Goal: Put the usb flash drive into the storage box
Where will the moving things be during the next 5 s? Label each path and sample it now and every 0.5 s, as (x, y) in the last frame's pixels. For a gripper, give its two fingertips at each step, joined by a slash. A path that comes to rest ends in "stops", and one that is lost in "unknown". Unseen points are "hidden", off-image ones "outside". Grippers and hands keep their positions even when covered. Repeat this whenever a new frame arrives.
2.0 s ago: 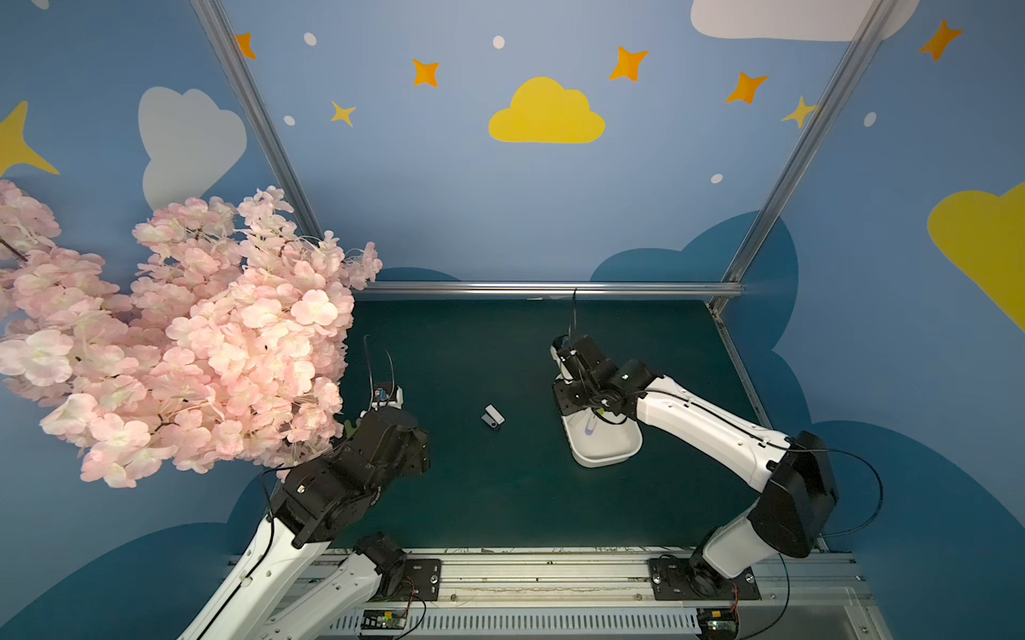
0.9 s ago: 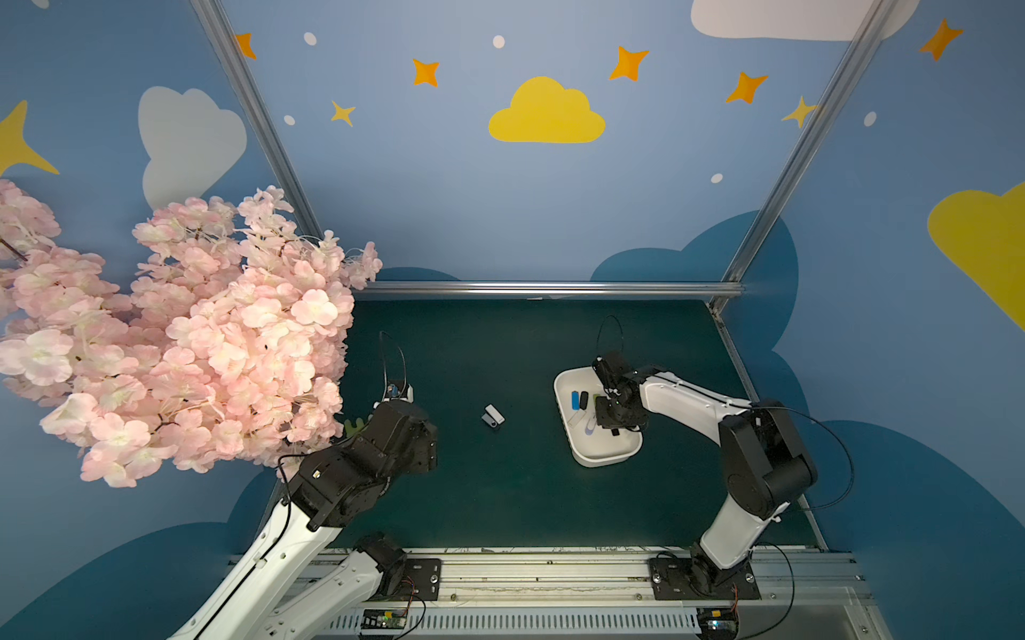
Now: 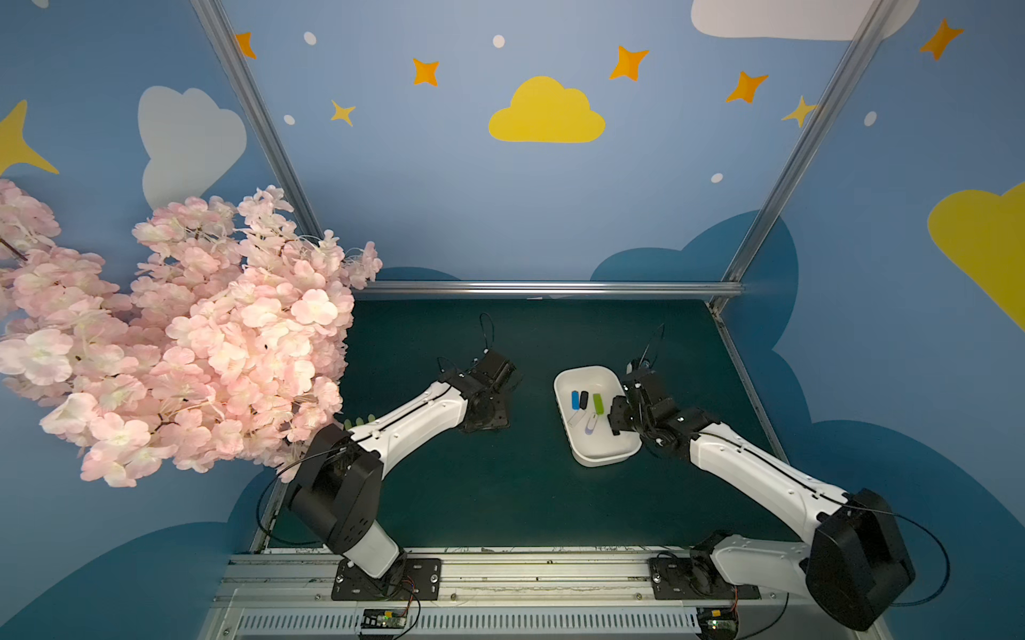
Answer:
left gripper: (498, 421)/(482, 426) (497, 421)/(481, 426) (496, 420)/(481, 426) (493, 419)/(481, 426) (492, 419)/(483, 425) (492, 419)/(484, 424) (529, 418)/(521, 422) (591, 416)/(583, 418) (593, 435)/(585, 436) (589, 450)/(580, 449) (583, 434)/(573, 432)
right gripper: (613, 427)/(615, 414) (613, 427)/(614, 414) (611, 427)/(613, 414) (609, 426)/(611, 413) (608, 426)/(609, 413) (607, 426)/(609, 413) (622, 429)/(624, 417) (647, 434)/(650, 423) stops

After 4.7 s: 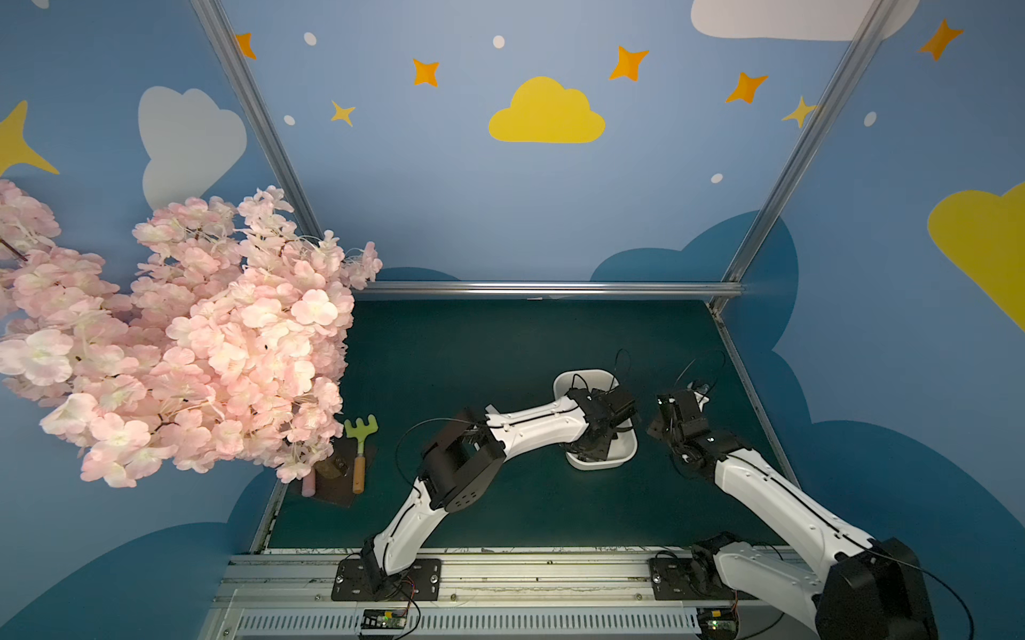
left gripper: (588, 451)/(578, 450) (580, 422)/(569, 420) (463, 428)/(460, 439) (440, 440)/(439, 452) stops
right gripper: (647, 434)/(650, 422) (644, 431)/(648, 420) (591, 422)/(587, 408) (514, 416)/(510, 404) (492, 419)/(500, 411) (490, 419)/(498, 413) (492, 419)/(499, 414) (493, 419)/(500, 414) (556, 429)/(563, 425) (604, 452)/(612, 448) (604, 453)/(615, 450)

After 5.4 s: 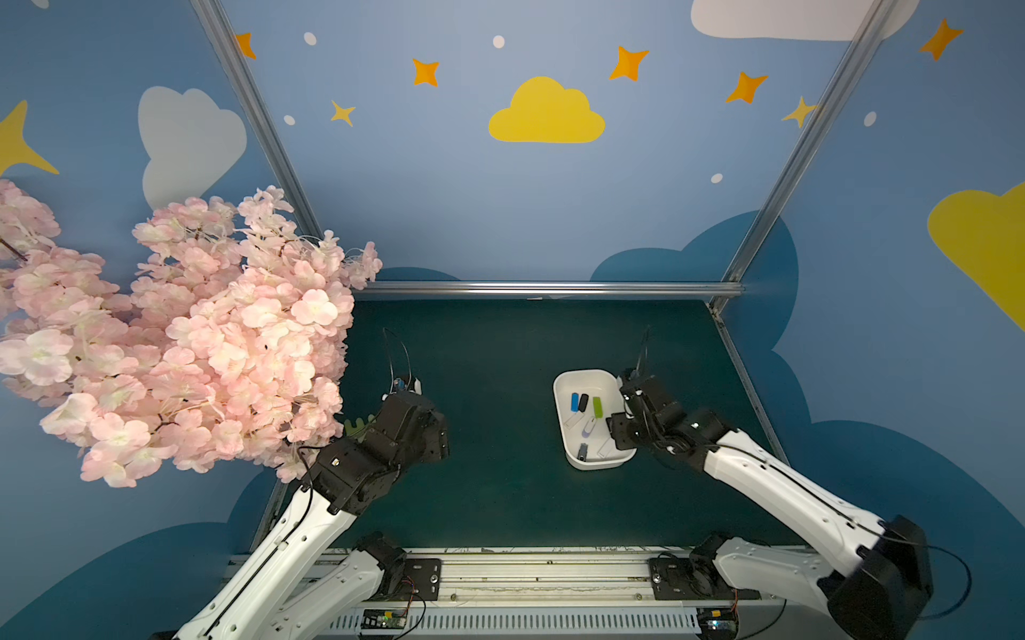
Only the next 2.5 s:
left gripper: (442, 442)/(440, 453) (440, 429)/(440, 439) (439, 415)/(439, 425) (442, 408)/(442, 419) stops
right gripper: (617, 443)/(613, 430) (647, 437)/(645, 425) (672, 431)/(672, 420) (660, 421)/(660, 408) (656, 416)/(656, 403) (653, 413)/(653, 400)

